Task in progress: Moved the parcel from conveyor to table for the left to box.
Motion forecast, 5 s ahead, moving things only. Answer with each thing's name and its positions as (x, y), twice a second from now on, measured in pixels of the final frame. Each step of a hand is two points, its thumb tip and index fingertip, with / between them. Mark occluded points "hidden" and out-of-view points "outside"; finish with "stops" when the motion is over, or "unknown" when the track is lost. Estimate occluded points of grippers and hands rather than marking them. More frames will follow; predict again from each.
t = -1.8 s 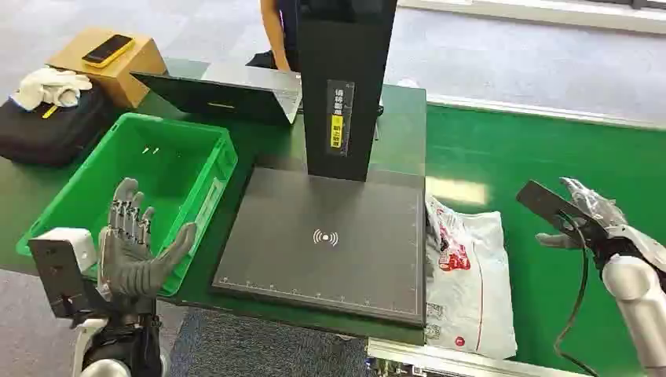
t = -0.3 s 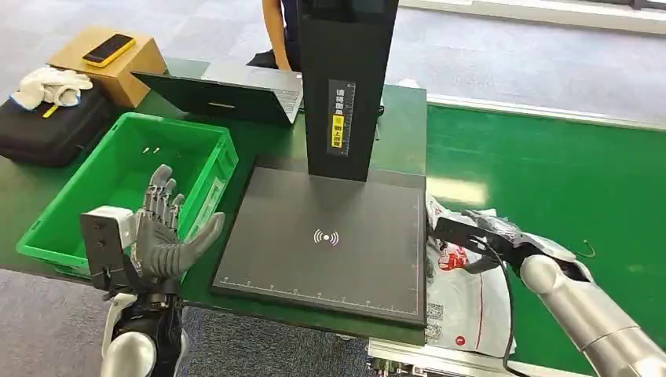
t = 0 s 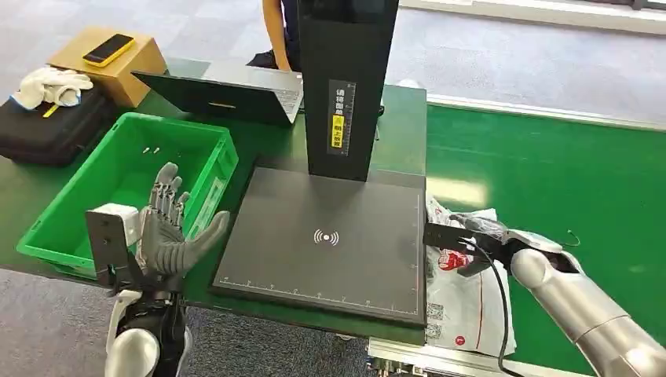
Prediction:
white plastic parcel with red print: (468, 277) (467, 277) (464, 278) (462, 279) (459, 277) (456, 270) (455, 223) (466, 173) (437, 191) (380, 216) (367, 220)
left robot hand: (224, 213)/(172, 166) (232, 211)/(183, 162) (237, 212)/(189, 162) (241, 210)/(195, 160) (236, 215)/(187, 167) (230, 220)/(179, 173) (223, 223)/(170, 177) (221, 224)/(166, 178) (224, 222)/(169, 175) (230, 219)/(178, 171) (236, 217)/(187, 169)
right robot hand: (460, 272)/(451, 217) (458, 288)/(442, 236) (456, 292)/(439, 250) (454, 284)/(438, 251) (448, 276)/(436, 242) (442, 263)/(434, 228) (454, 220)/(459, 179) (491, 179)/(510, 131) (460, 191)/(469, 140) (387, 205)/(391, 166) (358, 202)/(374, 156)

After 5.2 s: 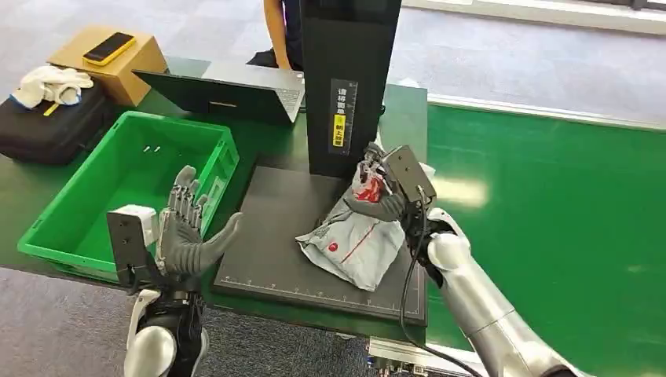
white plastic parcel with red print: (364, 220) (366, 220) (367, 219) (367, 219) (367, 219) (367, 219) (367, 219) (364, 219) (360, 215) (351, 208) (342, 203)
left robot hand: (238, 216)/(190, 169) (266, 224)/(213, 165) (373, 253)/(381, 195) (388, 260)/(414, 200) (396, 257)/(429, 195) (387, 241)/(418, 181) (358, 233)/(368, 188) (339, 232)/(344, 194) (331, 230)/(331, 203) (320, 218)/(320, 194) (314, 210)/(313, 187)
right robot hand: (349, 199)/(370, 149) (376, 223)/(423, 129) (410, 245)/(469, 132) (415, 256)/(475, 137) (418, 262)/(480, 140) (420, 264)/(485, 141) (420, 256)/(485, 140) (420, 228)/(472, 157) (426, 235)/(468, 186) (429, 240)/(470, 196) (431, 242)/(470, 199)

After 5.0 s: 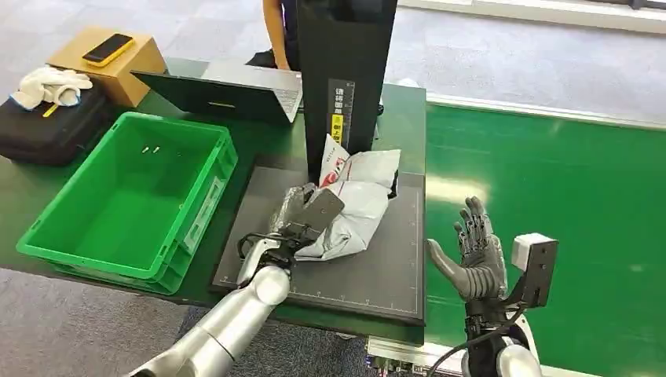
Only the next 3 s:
white plastic parcel with red print: (342, 203) (185, 120) (31, 135) (72, 137) (137, 161) (149, 180) (154, 187)
left robot hand: (314, 210)/(313, 187) (168, 165)/(125, 148) (5, 179)/(0, 172) (71, 166)/(29, 163) (132, 179)/(103, 169) (171, 174)/(112, 149) (91, 154)/(5, 157)
right robot hand: (431, 242)/(470, 199) (446, 257)/(492, 217) (465, 267)/(514, 227) (461, 258)/(509, 217) (450, 248)/(495, 208) (451, 251)/(494, 212) (459, 265)/(507, 225)

